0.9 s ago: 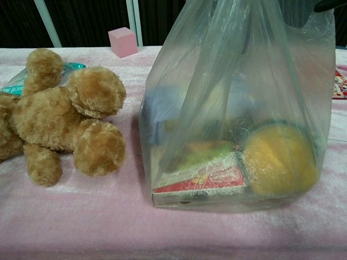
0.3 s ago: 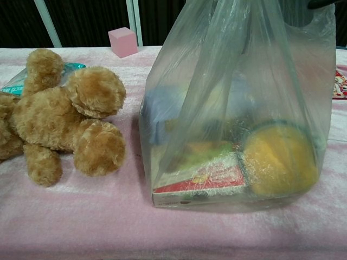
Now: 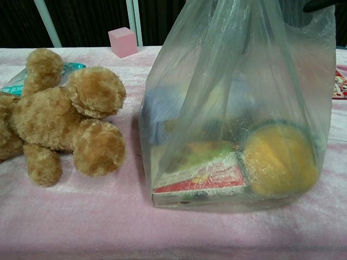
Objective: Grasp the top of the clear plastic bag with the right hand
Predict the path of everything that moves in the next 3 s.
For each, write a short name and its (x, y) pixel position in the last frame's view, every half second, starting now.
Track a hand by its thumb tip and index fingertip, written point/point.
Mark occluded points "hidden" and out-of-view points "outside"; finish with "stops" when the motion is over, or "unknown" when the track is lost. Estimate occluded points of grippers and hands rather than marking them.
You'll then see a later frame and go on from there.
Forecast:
clear plastic bag with groceries: (237, 110) (237, 110) (235, 110) (236, 110) (233, 111) (233, 107) (234, 104)
black five-fingered robot hand: outside outside (252, 0)/(209, 0) (216, 4)/(183, 0) (205, 1)/(163, 0) outside outside

